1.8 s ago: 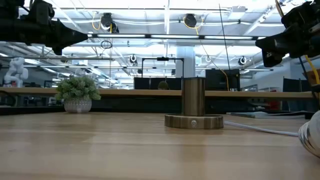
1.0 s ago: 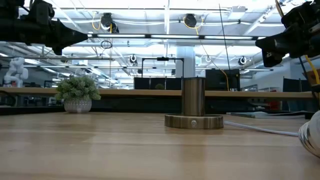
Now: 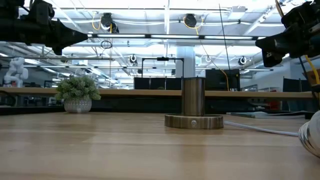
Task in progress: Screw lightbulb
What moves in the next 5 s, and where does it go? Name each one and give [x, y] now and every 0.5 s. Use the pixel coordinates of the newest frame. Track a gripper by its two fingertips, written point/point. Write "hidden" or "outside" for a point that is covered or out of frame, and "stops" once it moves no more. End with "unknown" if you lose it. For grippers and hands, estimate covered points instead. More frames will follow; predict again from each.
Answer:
white light bulb: [312, 134] [312, 134] [312, 134] [312, 134] [312, 134] [312, 134] [312, 134] [299, 99] [183, 93] [155, 94] [155, 95]
robot's right gripper: [256, 44]/[256, 44] [256, 44]/[256, 44] [256, 43]/[256, 43] [250, 46]/[250, 46] [255, 45]/[255, 45] [283, 77]/[283, 77] outside outside [298, 49]/[298, 49] outside [225, 34]/[225, 69]

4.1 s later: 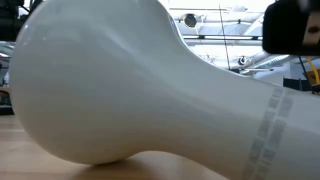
white light bulb: [155, 94] [155, 94] [155, 95] [154, 96] [151, 98] [144, 95] [133, 56] [172, 6] [209, 13] [190, 20] [185, 23]
robot's left gripper: [88, 38]/[88, 38] [88, 38]/[88, 38] [88, 39]/[88, 39] [88, 39]/[88, 39] [88, 39]/[88, 39] [88, 39]/[88, 39] [88, 39]/[88, 39] [88, 39]/[88, 39] [88, 40]/[88, 40] [88, 34]/[88, 34] [95, 40]/[95, 40]
robot's right gripper: [314, 13]/[314, 13] outside [220, 30]/[221, 73] [192, 133]/[204, 142] [169, 130]/[174, 130] [174, 135]/[172, 130] [112, 81]/[122, 84] outside [208, 36]/[214, 42] [181, 28]/[181, 36] [179, 33]/[178, 41]

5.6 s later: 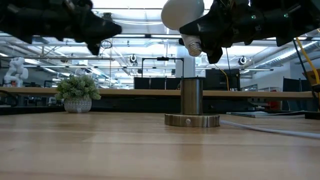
white light bulb: [185, 24] [186, 26] [187, 28] [189, 29] [189, 31] [190, 41] [188, 45] [192, 48] [194, 46] [202, 46] [204, 45]
brushed metal lamp base: [192, 105] [192, 105] [192, 105] [192, 105] [192, 105] [192, 105] [193, 105] [199, 105] [200, 105] [209, 106] [209, 106]
robot's left gripper: [124, 31]/[124, 30] [156, 46]/[155, 36] [158, 49]/[157, 34] [167, 57]/[168, 42] [180, 57]/[182, 44] [181, 55]/[182, 42] [180, 57]/[181, 46] [180, 57]/[181, 46] [182, 54]/[183, 42] [185, 57]/[186, 47] [189, 49]/[190, 38]
robot's right gripper: [179, 32]/[178, 41] [179, 35]/[179, 44] [182, 40]/[181, 49] [185, 39]/[184, 49] [185, 42]/[184, 52] [185, 54]/[184, 62] [181, 66]/[182, 72] [186, 70]/[187, 76] [193, 71]/[193, 76] [207, 66]/[205, 74] [213, 70]/[210, 76]

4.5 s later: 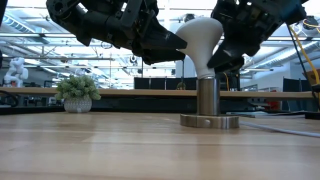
robot's left gripper: [185, 57]/[186, 47] [189, 49]/[190, 38] [188, 52]/[188, 41] [188, 52]/[188, 41] [187, 54]/[187, 44] [185, 59]/[185, 50] [175, 77]/[175, 75] [191, 78]/[191, 77] [196, 64]/[196, 64] [204, 56]/[204, 56] [201, 66]/[201, 66]
robot's right gripper: [207, 66]/[205, 74] [213, 70]/[210, 76] [225, 82]/[220, 86] [253, 82]/[252, 82] [236, 85]/[236, 85] [231, 95]/[231, 95] [224, 83]/[224, 83] [220, 78]/[220, 78] [221, 74]/[221, 74] [222, 68]/[222, 68] [208, 73]/[208, 73]

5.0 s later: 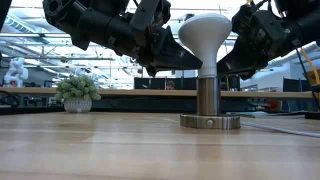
white light bulb: [206, 44] [211, 40] [217, 37] [217, 37] [216, 37] [220, 33] [218, 33] [218, 33] [220, 33] [222, 33] [223, 33]
brushed metal lamp base: [210, 107] [213, 107] [217, 107] [218, 107] [220, 107] [223, 107] [221, 107] [221, 107] [222, 107] stops
robot's left gripper: [201, 66]/[201, 66] [201, 67]/[201, 67] [199, 75]/[199, 75] [198, 75]/[198, 75] [205, 63]/[205, 63] [206, 67]/[206, 67] [196, 84]/[196, 84] [201, 72]/[201, 72] [205, 65]/[205, 65] [208, 58]/[208, 58] [206, 64]/[206, 64]
robot's right gripper: [208, 73]/[208, 73] [205, 77]/[205, 77] [209, 77]/[209, 77] [227, 78]/[227, 78] [220, 67]/[220, 67] [226, 63]/[226, 63] [238, 74]/[238, 74] [226, 63]/[226, 63] [226, 63]/[226, 63] [228, 60]/[228, 60] [250, 57]/[250, 57]

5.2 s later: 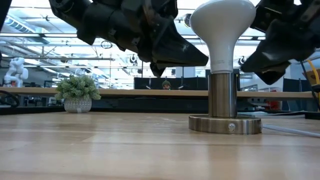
white light bulb: [222, 33] [222, 33] [222, 33] [227, 31] [228, 30] [215, 39] [198, 49] [182, 60] [185, 58] stops
brushed metal lamp base: [225, 107] [225, 107] [224, 107] [229, 107] [230, 107] [216, 107] [199, 106] [182, 105] stops
robot's left gripper: [206, 63]/[206, 63] [207, 64]/[207, 64] [209, 55]/[209, 55] [204, 69]/[204, 69] [192, 83]/[192, 83] [139, 64]/[139, 64] [132, 52]/[132, 52] [131, 52]/[131, 52] [129, 60]/[129, 60] [133, 72]/[133, 72] [170, 86]/[170, 86]
robot's right gripper: [241, 69]/[241, 69] [239, 58]/[239, 58] [230, 64]/[230, 64] [250, 56]/[250, 56] [286, 95]/[286, 95] outside [240, 132]/[240, 132] [183, 119]/[183, 119] [210, 77]/[210, 77] [248, 69]/[248, 69] [218, 78]/[218, 78]

